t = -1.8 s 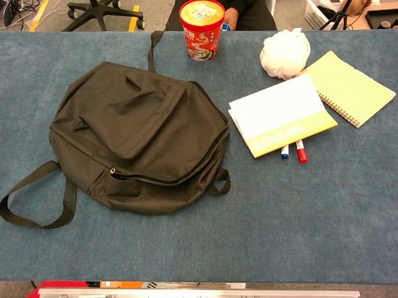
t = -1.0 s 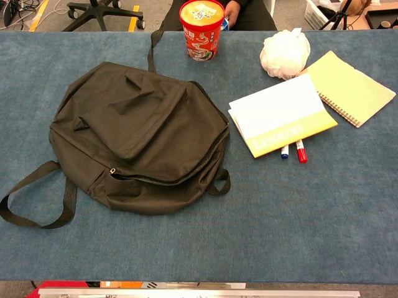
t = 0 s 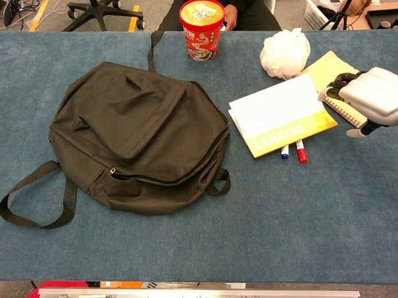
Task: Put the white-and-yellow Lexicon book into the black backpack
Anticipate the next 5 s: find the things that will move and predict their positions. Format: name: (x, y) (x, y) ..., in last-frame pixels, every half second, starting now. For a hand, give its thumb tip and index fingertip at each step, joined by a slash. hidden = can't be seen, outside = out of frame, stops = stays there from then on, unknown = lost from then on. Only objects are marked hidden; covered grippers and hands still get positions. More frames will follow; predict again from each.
white-and-yellow Lexicon book: (282, 115) (282, 115) (280, 115) (264, 113) (260, 110) (259, 106) (267, 85) (296, 45) (331, 8) (344, 3) (347, 2)
left robot hand: outside outside outside outside outside outside outside outside (39, 172)/(75, 139) (84, 183)/(130, 143) (124, 192)/(170, 149)
right robot hand: (348, 133)/(320, 99) (337, 133)/(309, 102) (325, 131)/(298, 104) (308, 113)/(289, 101) (301, 104)/(295, 98) (299, 100)/(298, 94) (307, 83)/(306, 76) (342, 46)/(345, 38) outside outside outside

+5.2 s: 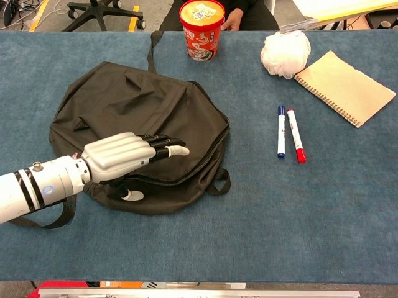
white-and-yellow Lexicon book: (348, 2) (351, 1) (352, 1) (348, 1) (326, 18) (289, 52) (274, 75) (287, 73) (276, 90) (224, 106) (182, 113)
black backpack: (140, 138) (140, 138) (141, 138) (142, 137) (144, 135) (146, 132) (145, 130) (145, 129) (144, 124) (144, 120) (143, 119)
left robot hand: (142, 196)/(188, 152) (154, 188)/(189, 148) (166, 174)/(189, 145) (170, 143)/(178, 128) (158, 120)/(160, 106) (141, 104)/(141, 86) (132, 93)/(130, 73) (129, 90)/(126, 71) (124, 78)/(120, 60) (127, 76)/(122, 56) (126, 76)/(121, 55)
right robot hand: outside outside outside outside outside (336, 68)/(341, 61) (325, 85)/(330, 77) (339, 90)/(345, 83) (321, 105)/(327, 98) (266, 119)/(267, 112) (220, 122)/(221, 115)

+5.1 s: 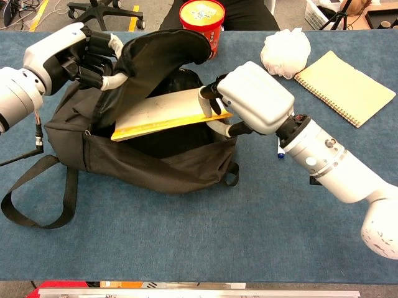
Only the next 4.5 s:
white-and-yellow Lexicon book: (171, 114) (153, 114) (147, 114) (156, 120) (158, 126) (158, 132) (158, 138) stops
black backpack: (143, 119) (142, 117) (140, 116) (140, 115) (140, 117) (141, 118) (142, 135) stops
left robot hand: (126, 76)/(120, 55) (120, 76)/(113, 53) (113, 74)/(106, 50) (107, 74)/(100, 50) (104, 76)/(96, 49) (102, 78)/(93, 47) (110, 119)/(116, 79) (100, 124)/(124, 80) (51, 98)/(67, 57) (3, 92)/(14, 54)
right robot hand: (208, 122)/(208, 116) (190, 122)/(191, 115) (181, 121)/(182, 115) (192, 122)/(191, 116) (208, 120)/(193, 98) (226, 118)/(192, 76) (303, 86)/(273, 28) (347, 64)/(322, 1) outside outside

